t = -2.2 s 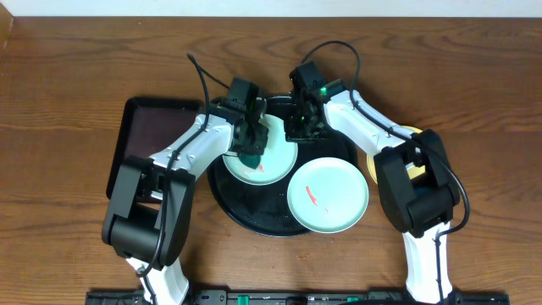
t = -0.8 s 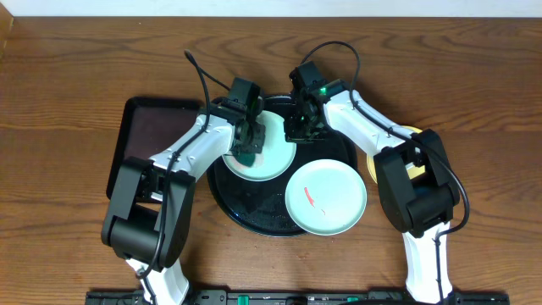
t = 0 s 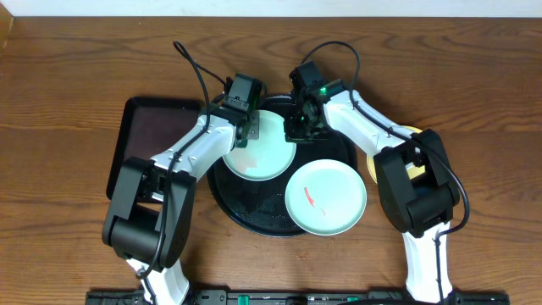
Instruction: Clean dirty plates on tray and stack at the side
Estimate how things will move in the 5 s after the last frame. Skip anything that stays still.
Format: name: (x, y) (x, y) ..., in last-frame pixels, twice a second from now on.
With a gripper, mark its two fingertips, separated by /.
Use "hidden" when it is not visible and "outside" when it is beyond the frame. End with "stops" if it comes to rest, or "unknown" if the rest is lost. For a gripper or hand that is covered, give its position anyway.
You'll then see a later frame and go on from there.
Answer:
green sponge: (243, 134) (243, 140) (242, 137) (237, 136) (231, 137) stops
mint green plate: (259, 145) (259, 145) (259, 145) (259, 145) (271, 137) (304, 116) (324, 81) (344, 68) (337, 85) (379, 121) (408, 147)
robot's left gripper: (237, 123)/(239, 123) (264, 151)/(266, 152) (248, 115)/(250, 115) (236, 129)/(239, 129) (226, 124)/(229, 123) stops
robot's right gripper: (294, 138)/(294, 138) (294, 138)/(294, 138) (294, 138)/(294, 138) (294, 138)/(294, 138) (306, 131)/(306, 131) (337, 100)/(337, 100) (350, 86)/(350, 86) (363, 77)/(363, 77) (360, 90)/(360, 90) (434, 124)/(434, 124) (447, 163)/(447, 163)

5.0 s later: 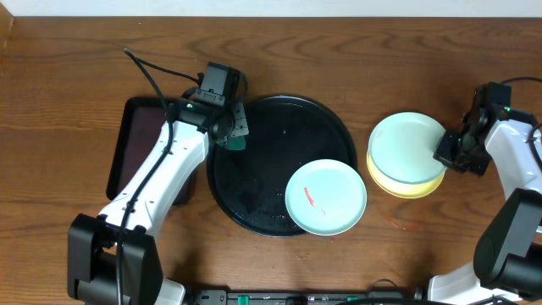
green sponge: (232, 136) (232, 136) (232, 136) (232, 136) (232, 136) (232, 135) (233, 135) (235, 132) (245, 140) (244, 144) (248, 149)
mint green plate: (408, 147) (407, 159) stops
mint green plate: (326, 197) (326, 197) (326, 197) (326, 197) (326, 197) (317, 180) (303, 152) (291, 161) (291, 161) (282, 157) (272, 157)
robot's left gripper: (230, 122)/(232, 121) (230, 122)/(232, 121) (230, 121)/(232, 121) (230, 121)/(232, 121) (230, 121)/(232, 121) (230, 121)/(232, 121) (230, 122)/(232, 121) (231, 119)/(233, 119) (243, 129)/(246, 128) (241, 135)/(244, 134) (248, 140)/(250, 139)
robot's right gripper: (447, 163)/(447, 163) (439, 173)/(449, 178) (369, 151)/(387, 152) (358, 179)/(371, 177) (359, 187)/(366, 186) (359, 182)/(359, 182) (339, 153)/(339, 153) (320, 161)/(333, 164) (326, 156)/(330, 156) (314, 157)/(314, 157) (308, 159)/(308, 159)

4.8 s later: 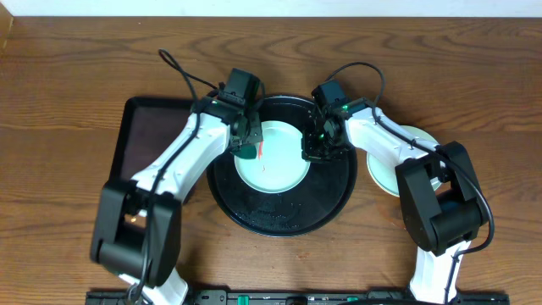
green sponge: (245, 144) (252, 157) (255, 160) (258, 163) (267, 165) (261, 144) (256, 158) (268, 157) (275, 155) (279, 155) (270, 152)
robot's left gripper: (244, 134)/(246, 134) (257, 149)/(259, 149) (263, 122)/(266, 123) (254, 137)/(257, 138) (276, 161)/(278, 162) (264, 125)/(267, 126) (255, 149)/(257, 150) (279, 154)/(280, 155) (252, 126)/(255, 127) (281, 157)/(283, 158) (271, 125)/(273, 126)

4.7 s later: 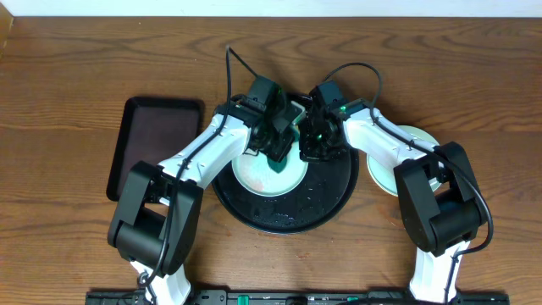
green sponge: (280, 155) (263, 150) (265, 172) (270, 147) (257, 162) (252, 151) (248, 140) (243, 131) (235, 129) (230, 126) (230, 126)
mint green plate: (270, 160) (270, 160) (270, 161) (270, 158) (269, 163) (269, 160) (268, 158) (271, 155) (286, 151) (322, 146) (358, 150)
robot's left gripper: (287, 145)/(289, 146) (263, 128)/(265, 129) (272, 164)/(274, 165) (274, 137)/(276, 138) (260, 154)/(263, 154) (272, 156)/(274, 157) (253, 120)/(255, 120) (245, 120)/(248, 120) (235, 116)/(237, 116) (229, 115)/(232, 115) (230, 115)/(232, 115)
robot's right gripper: (306, 159)/(306, 159) (306, 159)/(306, 159) (306, 159)/(306, 159) (306, 159)/(306, 159) (305, 160)/(305, 160) (305, 159)/(305, 159) (305, 159)/(305, 159) (302, 152)/(302, 152) (323, 143)/(323, 143) (347, 125)/(347, 125) (345, 119)/(345, 119)

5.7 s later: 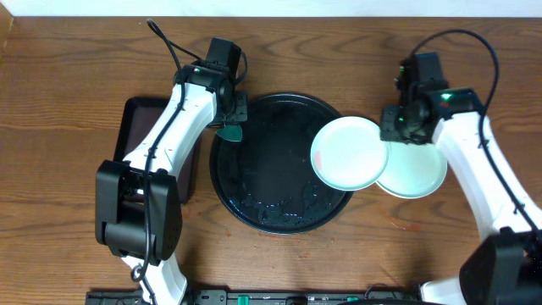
green sponge: (230, 126) (230, 126) (230, 126) (230, 126) (231, 126) (231, 125) (231, 125) (231, 125) (231, 125) (229, 129) (201, 131)
mint green plate: (350, 153) (347, 151) (339, 150) (317, 146) (310, 131) (320, 115) (327, 111) (344, 124) (388, 141) (407, 155) (405, 160)
robot's left gripper: (230, 115)/(232, 115) (230, 115)/(232, 115) (230, 115)/(232, 115) (230, 115)/(232, 115) (230, 114)/(232, 114) (230, 113)/(233, 113) (230, 113)/(233, 113) (230, 113)/(233, 113) (230, 113)/(233, 113) (230, 113)/(233, 113) (187, 113)/(190, 113)
robot's right gripper: (384, 131)/(403, 133) (378, 151)/(395, 153) (379, 152)/(379, 152) (353, 134)/(353, 134) (336, 126)/(336, 126) (347, 115)/(347, 115) (356, 115)/(356, 115) (371, 128)/(371, 128) (446, 143)/(446, 143) (438, 162)/(453, 168) (392, 132)/(425, 138)

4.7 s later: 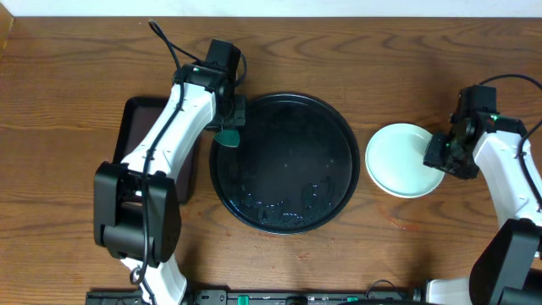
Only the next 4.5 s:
green sponge: (228, 131) (184, 131) (159, 133) (164, 136) (168, 139) stops
robot's left gripper: (228, 120)/(230, 120) (159, 112)/(162, 111) (161, 130)/(164, 130) (152, 140)/(179, 138) (127, 112)/(160, 108) stops
robot's right gripper: (429, 160)/(448, 167) (367, 129)/(402, 131) (363, 131)/(398, 131) (363, 131)/(399, 131) (373, 119)/(418, 119) (407, 122)/(463, 117) (432, 108)/(495, 107) (419, 147)/(472, 147) (399, 173)/(445, 173) (398, 174)/(443, 173)

